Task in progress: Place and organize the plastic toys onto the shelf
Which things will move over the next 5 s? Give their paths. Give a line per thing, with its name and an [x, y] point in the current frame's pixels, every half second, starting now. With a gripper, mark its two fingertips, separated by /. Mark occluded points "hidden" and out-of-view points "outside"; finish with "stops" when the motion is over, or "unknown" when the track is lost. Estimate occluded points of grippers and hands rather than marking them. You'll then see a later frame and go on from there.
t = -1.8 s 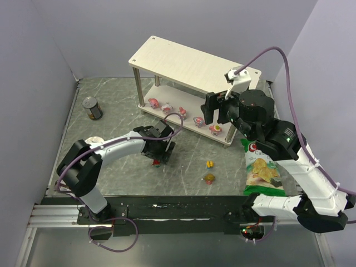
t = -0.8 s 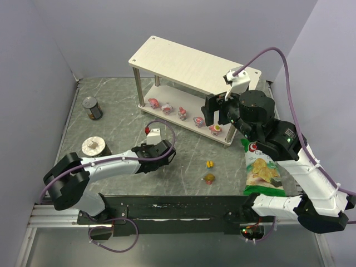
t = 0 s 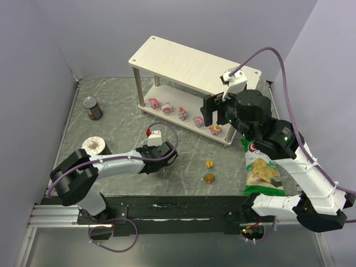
robot's left gripper: [153, 160]/[162, 159] [152, 162]/[161, 161] [153, 161]/[160, 161] [172, 123]/[179, 125] [182, 96]/[189, 101] [193, 86]/[200, 91] [195, 80]/[202, 85] [196, 77]/[203, 81] [198, 76]/[205, 80] [198, 75]/[206, 81] [197, 75]/[210, 84]
robot's right gripper: [202, 108]/[223, 100] [201, 108]/[223, 100] [200, 109]/[221, 102] [205, 102]/[227, 97] [223, 99]/[246, 98] [236, 96]/[260, 97] [237, 95]/[262, 96] [237, 96]/[261, 97] [236, 97]/[260, 98] stops

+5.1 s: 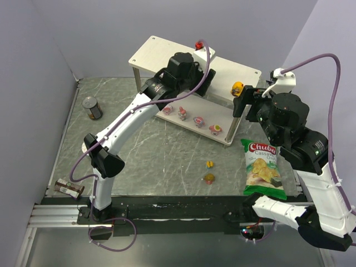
red-haired mermaid figurine: hidden [202, 78] [202, 78] [202, 78] [202, 78] hidden [201, 78] [206, 80] [210, 81] stops
robot's left gripper: [196, 74]/[210, 84] [194, 73]/[211, 85] [182, 72]/[201, 86] [148, 92]/[169, 102] [136, 112]/[157, 119] [135, 113]/[156, 119] [135, 113]/[156, 119] [137, 115]/[157, 121] [138, 116]/[158, 122] stops
robot's right gripper: [236, 98]/[260, 99] [234, 97]/[258, 99] [226, 87]/[252, 88] [198, 75]/[222, 73] [193, 77]/[212, 73] [196, 77]/[209, 74] [197, 76]/[206, 74] [205, 78]/[213, 74] [206, 80]/[214, 76] [202, 85]/[220, 76] [208, 79]/[228, 69]

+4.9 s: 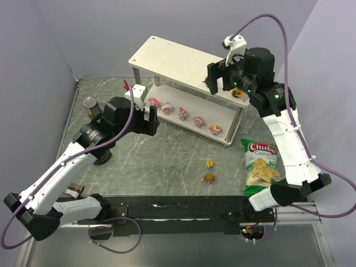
brown-haired figurine in pink dress: [209, 179] [209, 179] [209, 179] hidden [209, 179] [208, 181] [208, 183] [208, 183] [207, 183] [198, 167] [189, 152]
robot's left gripper: [139, 117]/[159, 122] [140, 120]/[159, 126] [143, 124]/[162, 129] [143, 125]/[161, 129] [143, 125]/[161, 129] [143, 125]/[161, 129] [143, 126]/[161, 130] [142, 127]/[161, 132] [142, 127]/[161, 132] [142, 127]/[160, 131] [156, 135]/[169, 145]
robot's right gripper: [206, 80]/[227, 70] [213, 96]/[233, 86] [206, 160]/[221, 152] [201, 182]/[211, 176] [201, 178]/[210, 174] [202, 177]/[211, 174] [200, 181]/[214, 181] [201, 181]/[214, 180] [204, 183]/[211, 182] [195, 168]/[202, 166] [186, 150]/[194, 148]

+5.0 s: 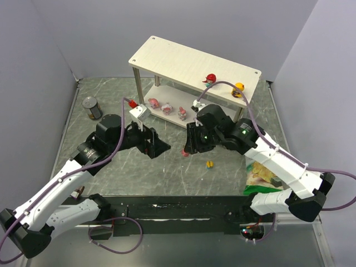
brown-haired figurine in pink dress: [188, 151] [183, 151] [184, 150] [184, 149] [185, 149] [186, 149] [180, 140] [170, 104] [177, 78] [185, 70] [188, 71]
robot's left gripper: [158, 135]/[170, 146] [172, 142]/[178, 157] [177, 139]/[186, 155] [183, 140]/[192, 156] [185, 143]/[192, 155] [185, 144]/[191, 154] [182, 141]/[189, 149] [167, 100]/[176, 103] [180, 72]/[188, 75] [185, 68]/[194, 71] [187, 69]/[196, 72]
robot's right gripper: [186, 150]/[193, 148] [181, 149]/[188, 148] [180, 150]/[187, 149] [180, 149]/[187, 149] [181, 149]/[188, 148] [180, 148]/[188, 148] [185, 134]/[198, 135] [195, 130]/[208, 132] [204, 140]/[217, 139] [216, 143]/[230, 142] [218, 146]/[232, 144]

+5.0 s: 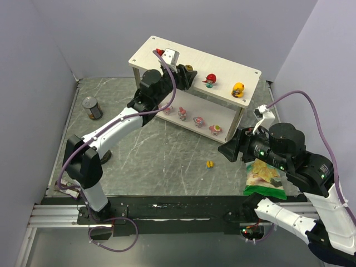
robot's left gripper: [187, 68]/[196, 72] [188, 68]/[197, 72] [186, 69]/[196, 72] [182, 67]/[198, 74] [178, 68]/[197, 76] [167, 64]/[187, 72] [151, 100]/[169, 106] [134, 132]/[152, 132] [134, 136]/[152, 136] stops
robot's right gripper: [218, 146]/[232, 144] [220, 148]/[234, 146] [221, 152]/[234, 150] [220, 152]/[233, 150] [219, 152]/[233, 150] [216, 151]/[230, 149] [217, 153]/[231, 157] [210, 154]/[223, 159] [203, 157]/[216, 162] [203, 164]/[213, 166] [205, 164]/[211, 165]

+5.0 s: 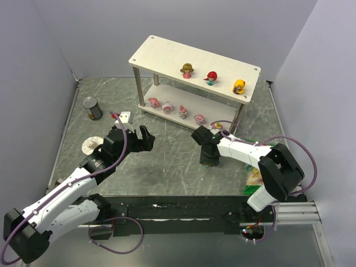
small yellow and blue figurine: [207, 164] hidden [180, 162] [180, 162] [180, 162] [180, 162] [180, 162] hidden hidden hidden hidden
robot's left gripper: [136, 136]/[154, 137] [137, 137]/[155, 138] [137, 138]/[154, 138] [138, 137]/[156, 138] [152, 145]/[169, 148] [166, 156]/[181, 161] [175, 160]/[188, 166] [177, 160]/[188, 165] [180, 160]/[185, 161] [179, 152]/[185, 153] [164, 122]/[171, 122]
robot's right gripper: [205, 164]/[211, 165] [179, 166]/[185, 163] [175, 166]/[185, 159] [173, 168]/[188, 158] [187, 164]/[205, 158] [198, 160]/[217, 159] [203, 163]/[222, 162] [205, 163]/[224, 162] [206, 162]/[225, 162] [207, 161]/[226, 161] [209, 159]/[228, 159]

